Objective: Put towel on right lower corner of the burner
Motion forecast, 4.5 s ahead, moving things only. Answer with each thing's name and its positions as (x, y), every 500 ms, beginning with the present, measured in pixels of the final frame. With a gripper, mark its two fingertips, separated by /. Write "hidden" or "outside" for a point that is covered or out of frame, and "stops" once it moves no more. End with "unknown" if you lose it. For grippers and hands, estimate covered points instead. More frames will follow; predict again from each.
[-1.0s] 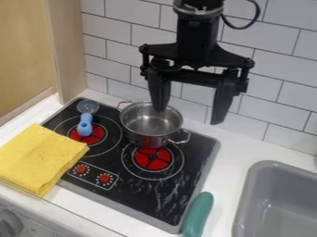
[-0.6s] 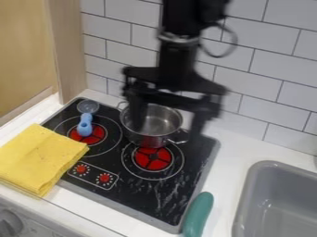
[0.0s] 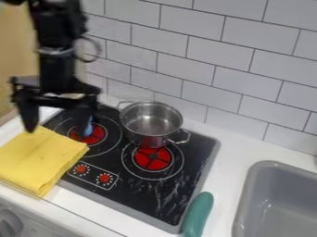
yellow folded towel: (38, 158) (39, 156) (42, 153) (48, 150) (61, 158) (92, 168) (105, 177) (127, 192) (132, 195) (132, 195)
black robot gripper: (31, 132)/(81, 138) (14, 150)/(58, 154) (20, 154)/(62, 155) (27, 152)/(69, 152) (41, 159)/(83, 159) (73, 167)/(115, 168) (86, 175)/(129, 175) (99, 188)/(148, 189) (92, 181)/(145, 179) (85, 129)/(136, 135)

